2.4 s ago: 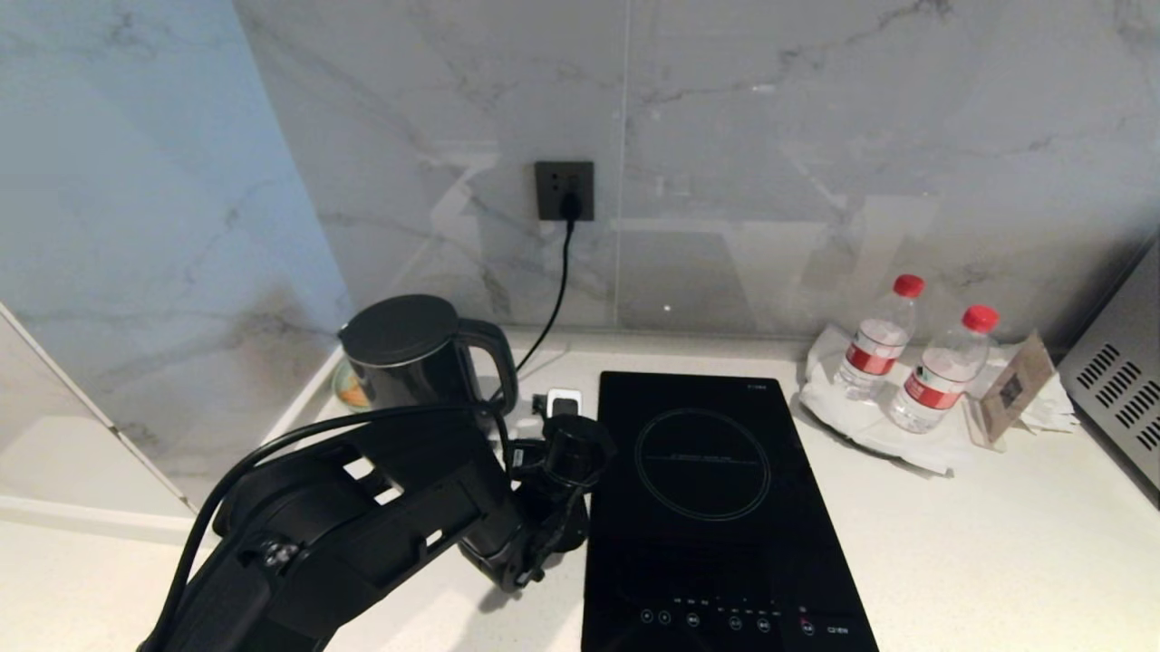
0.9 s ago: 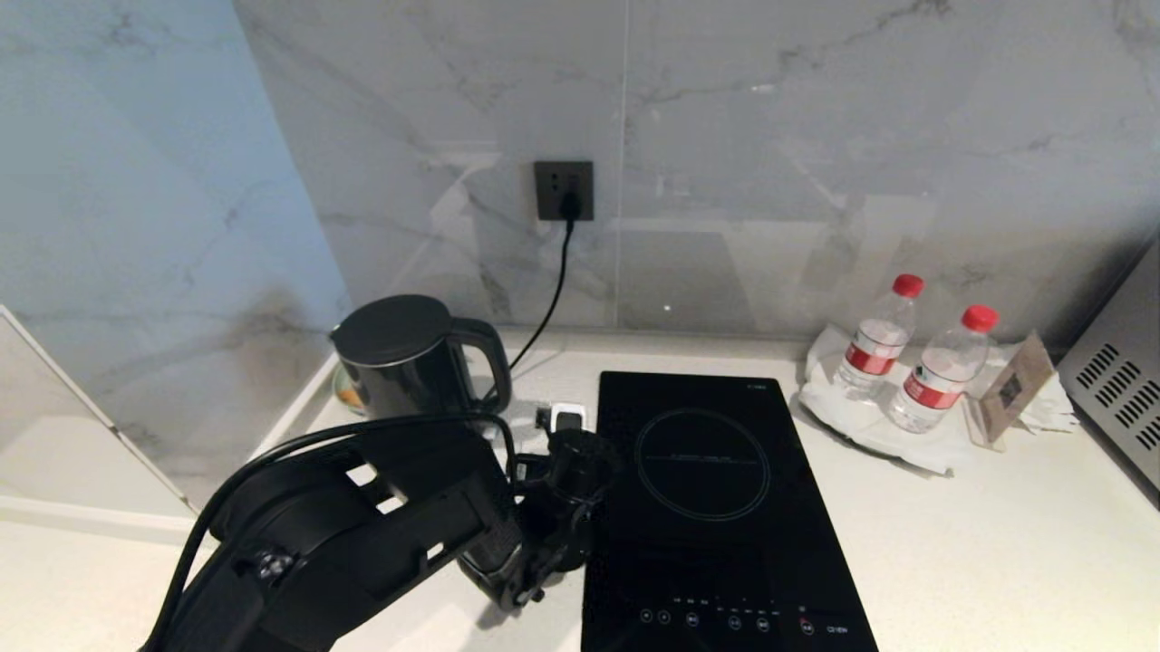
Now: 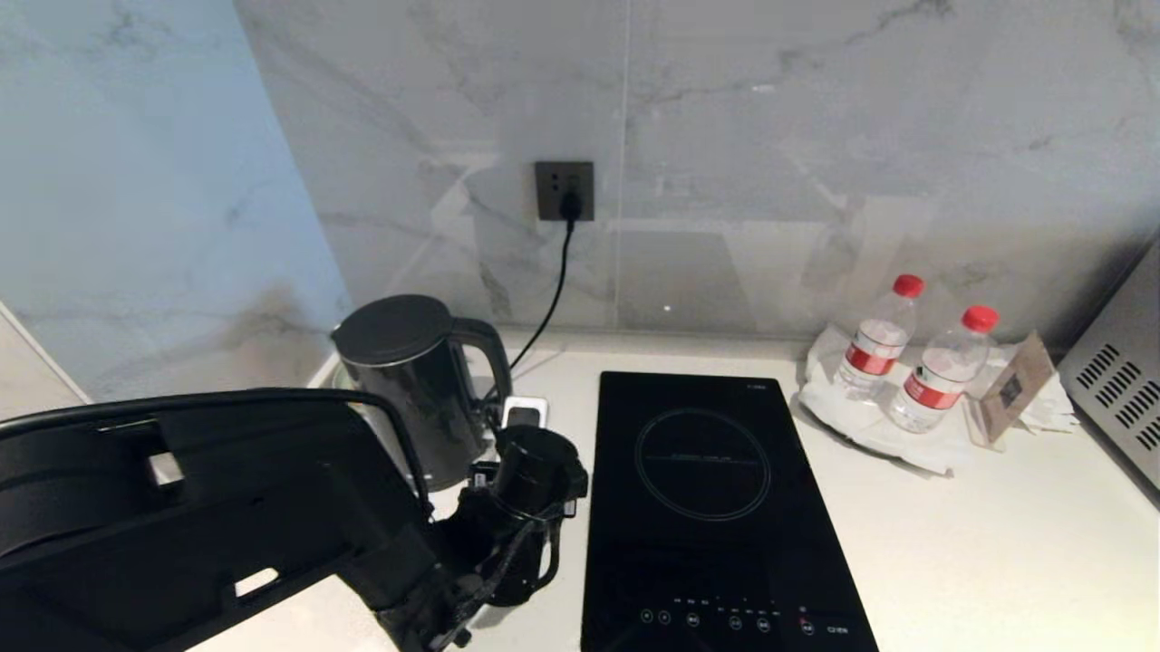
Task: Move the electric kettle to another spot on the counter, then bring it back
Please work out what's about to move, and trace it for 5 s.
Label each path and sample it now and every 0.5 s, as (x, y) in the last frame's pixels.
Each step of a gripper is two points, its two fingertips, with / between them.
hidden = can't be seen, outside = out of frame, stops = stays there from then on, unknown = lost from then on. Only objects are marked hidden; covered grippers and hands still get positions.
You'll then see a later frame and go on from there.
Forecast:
robot's left gripper: (495, 450)/(578, 454) (485, 419)/(574, 418) (492, 403)/(578, 397) (515, 404)/(544, 402) (509, 403)/(512, 403) (497, 391)/(545, 387) (483, 377)/(551, 367) (479, 371)/(552, 358) (478, 357)/(553, 342) (473, 347)/(547, 330) (462, 338)/(535, 320)

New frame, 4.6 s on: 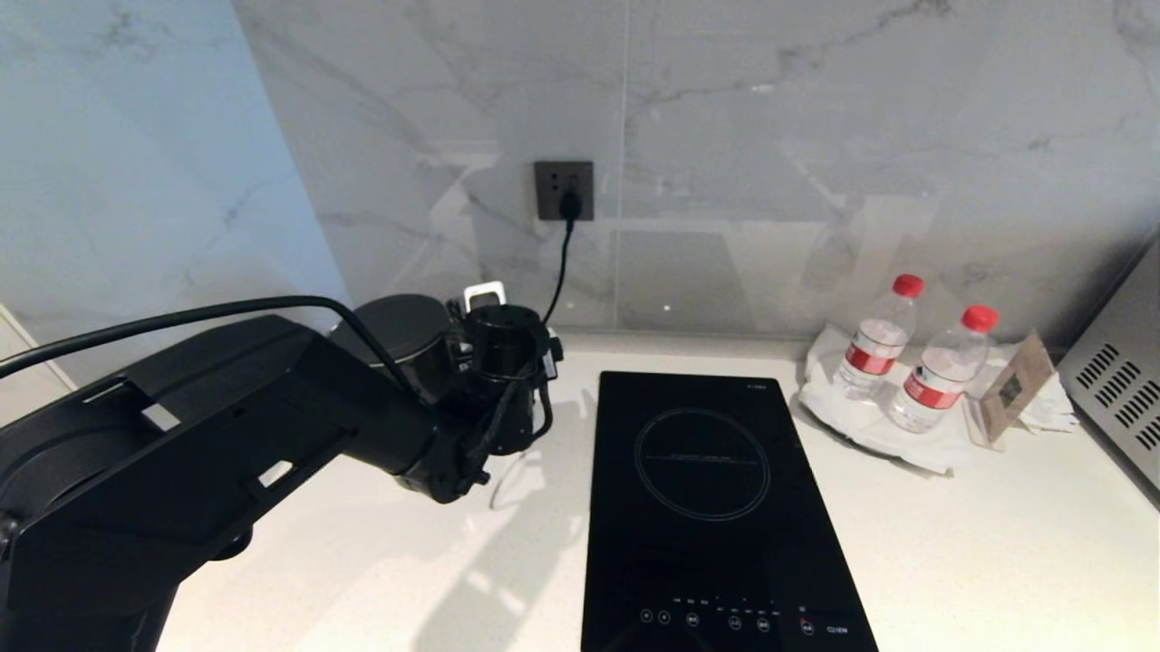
black electric kettle: (419, 391) (413, 389) (415, 391) (415, 391) (418, 395) (422, 403) (420, 410) (419, 418) (357, 442) (292, 482) (248, 522)
robot's left gripper: (471, 344)/(545, 326) (460, 339)/(533, 321) (473, 340)/(516, 330) (487, 341)/(503, 337) (488, 345)/(504, 341) (489, 349)/(506, 345) (490, 347)/(507, 343) (477, 340)/(495, 337) (438, 362)/(459, 359) (392, 390)/(415, 386) (353, 423)/(378, 418)

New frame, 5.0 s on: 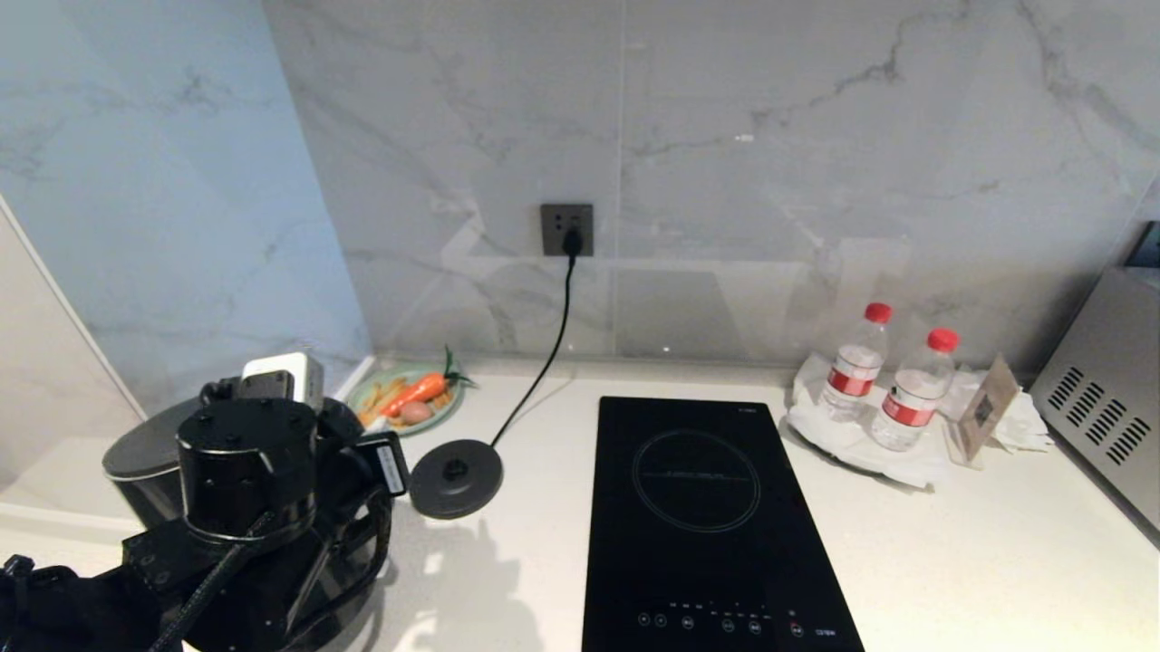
black electric kettle: (248, 522) (218, 550) (198, 567) (201, 567) (201, 567) (204, 563) (213, 547) (223, 514) (224, 516) (215, 540) (209, 547)
robot's left gripper: (353, 423)/(378, 418) (322, 449)/(348, 443) (310, 458)/(337, 452) (310, 458)/(337, 452) (309, 457)/(336, 450) (310, 457)/(337, 451) (326, 444)/(353, 438) (308, 409)/(332, 402) (303, 420)/(326, 413) (303, 460)/(324, 453) (296, 471)/(317, 465)

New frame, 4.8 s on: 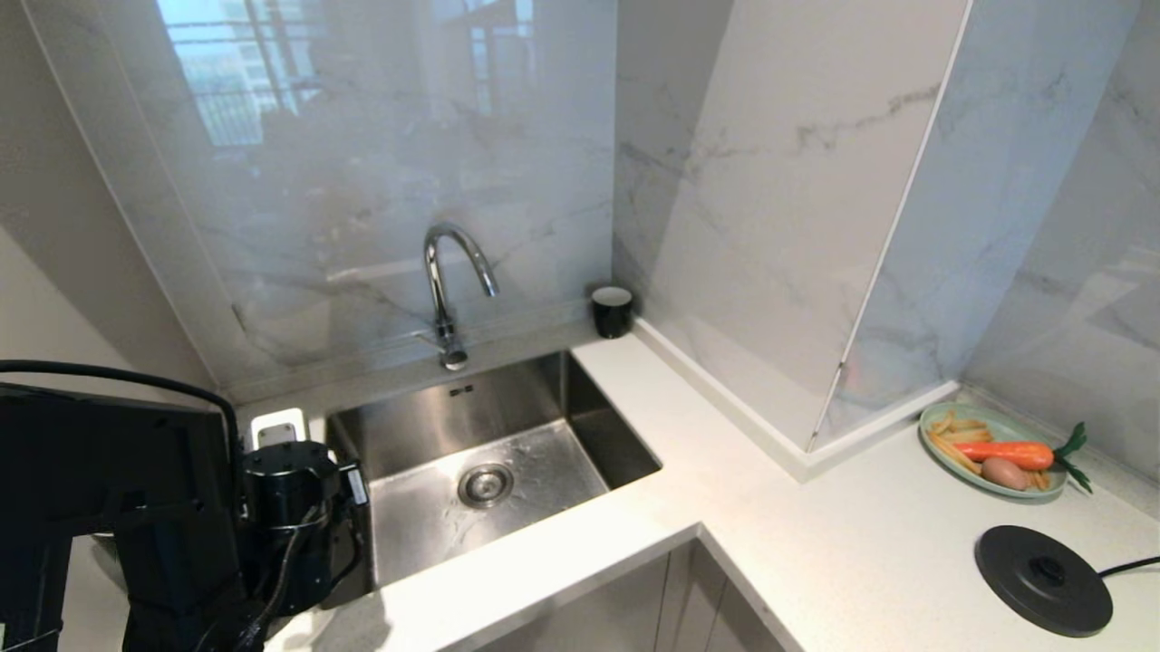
robot's left gripper: (298, 470)/(319, 463) (284, 478)/(327, 465) (274, 481)/(348, 459) (273, 493)/(361, 466) (253, 521)/(348, 490) (249, 527)/(347, 495) (249, 530)/(347, 493) (245, 522)/(345, 485) (250, 536)/(354, 502) (238, 552)/(346, 517) (240, 547)/(351, 513)

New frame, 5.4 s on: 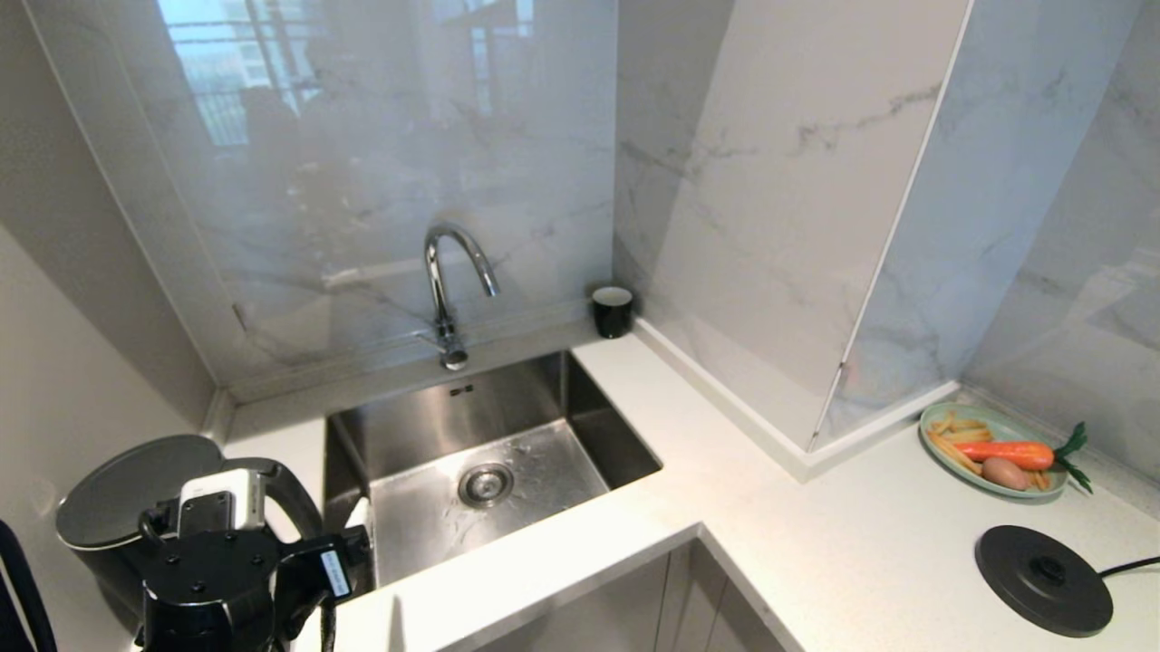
black electric kettle: (192, 545) (192, 545) (192, 545) (192, 545) (192, 545) (192, 545) (192, 545) (192, 545) (192, 545) (192, 545) (265, 518)
robot's left gripper: (244, 537)/(359, 505) (232, 507)/(356, 484) (209, 466)/(323, 454) (250, 409)/(254, 408) (98, 384)/(104, 383) outside outside outside stops

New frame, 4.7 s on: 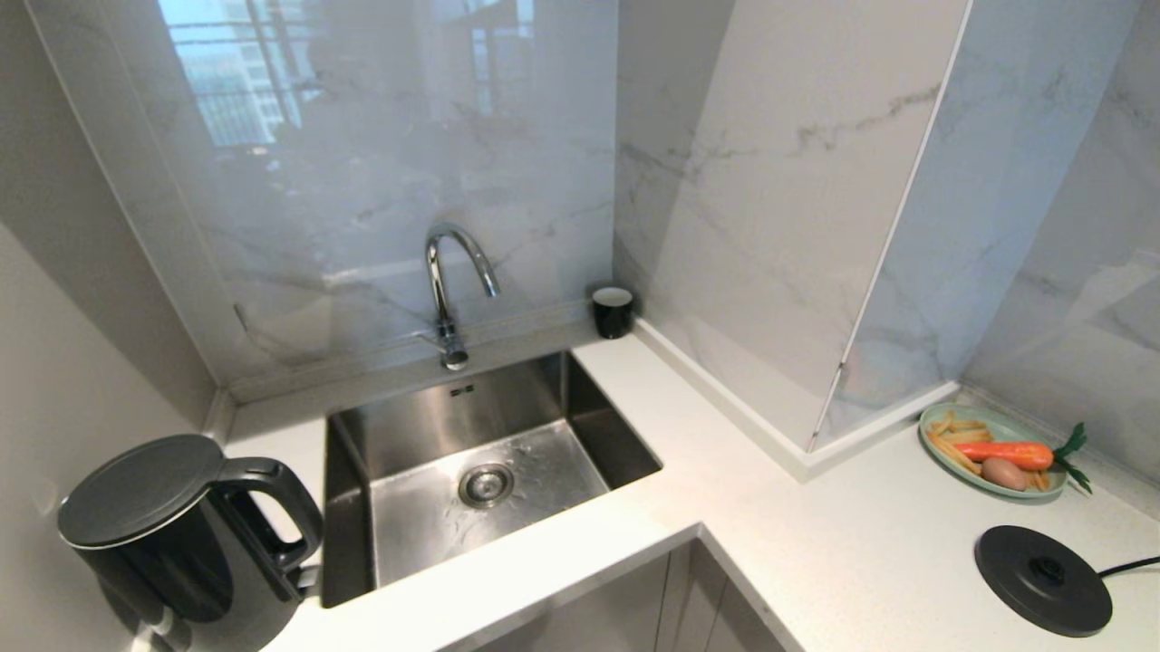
black electric kettle: (192, 545) (301, 504) (447, 462) (494, 452) (525, 450) (535, 448) (536, 448) (535, 439) (533, 424) (530, 403) (526, 377)

